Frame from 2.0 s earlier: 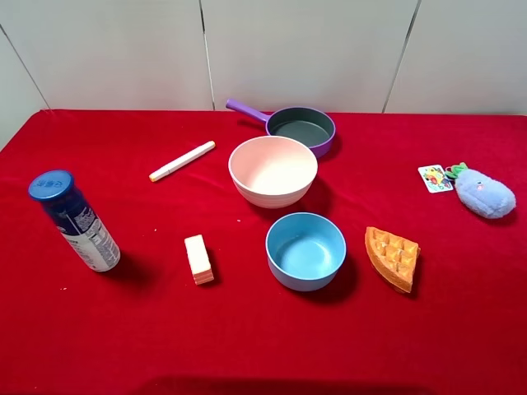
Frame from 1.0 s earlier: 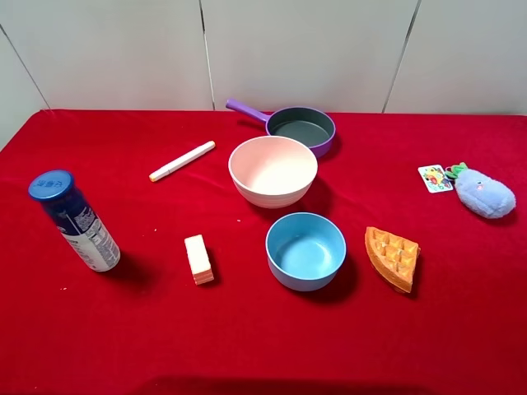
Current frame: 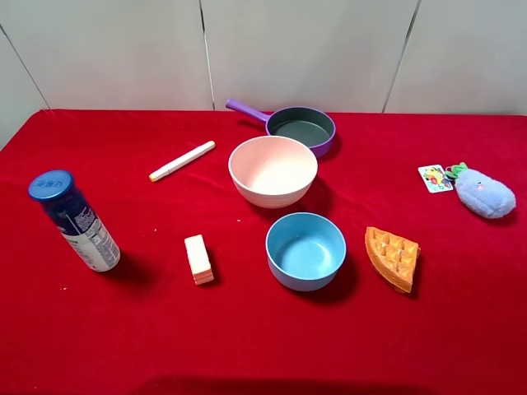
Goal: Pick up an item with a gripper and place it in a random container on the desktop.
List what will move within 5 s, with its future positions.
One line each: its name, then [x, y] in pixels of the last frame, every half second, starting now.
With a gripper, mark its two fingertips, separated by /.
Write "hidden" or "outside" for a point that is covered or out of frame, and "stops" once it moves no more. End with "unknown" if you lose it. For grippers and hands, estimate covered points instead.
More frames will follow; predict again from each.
light blue plush toy with green leaves and tag: [482, 192] [482, 192] [482, 192] [482, 192] [482, 192] [482, 192] [482, 192] [482, 192] [485, 193] [486, 192] [494, 183]
black robot gripper: outside [489, 153]/[525, 146] [469, 154]/[525, 147] [470, 165]/[525, 157] [470, 177]/[524, 168] [467, 192]/[519, 184] [465, 207]/[514, 196] [463, 209]/[511, 197] [476, 206]/[501, 195] [477, 205]/[503, 194] [484, 195]/[511, 184]

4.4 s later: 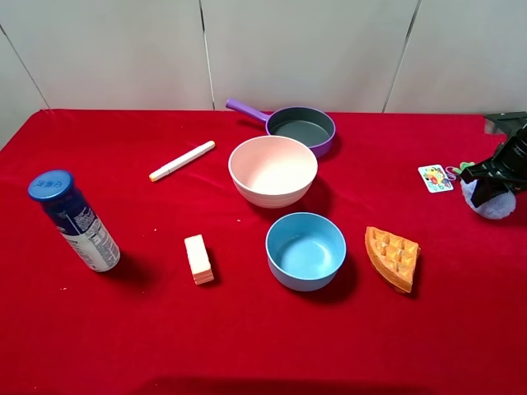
light blue plush toy with green leaves and tag: [485, 193] [493, 184] [500, 176] [512, 161] [505, 146] [464, 138] [414, 118] [368, 109] [326, 115] [299, 132] [284, 150]
black robot gripper: [476, 206]/[501, 195] [483, 197]/[510, 185] [491, 187]/[518, 176] [499, 171]/[525, 159] [487, 154]/[520, 143] [446, 146]/[483, 138] [397, 126]/[434, 118] [352, 118]/[390, 108] [311, 125]/[349, 113] [284, 144]/[319, 132] [271, 161]/[302, 148]

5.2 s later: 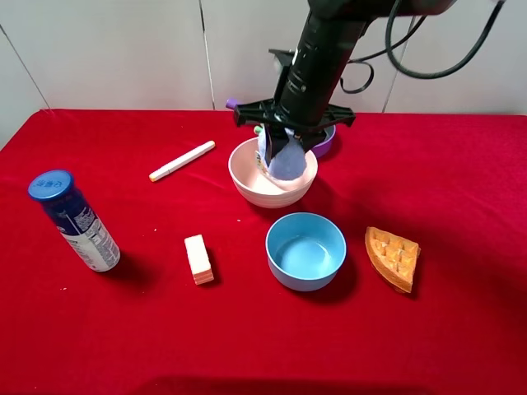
light blue plush toy with green leaves and tag: [281, 154] [278, 159] [277, 163] [274, 175] stops
black robot gripper: [268, 165]/[298, 152] [267, 170]/[296, 158] [255, 171]/[300, 162] [252, 173]/[307, 164] [257, 165]/[313, 157] [272, 162]/[332, 149] [282, 165]/[345, 150] [302, 167]/[367, 149] [352, 184]/[420, 158] [431, 204]/[485, 173] [504, 216]/[525, 185]

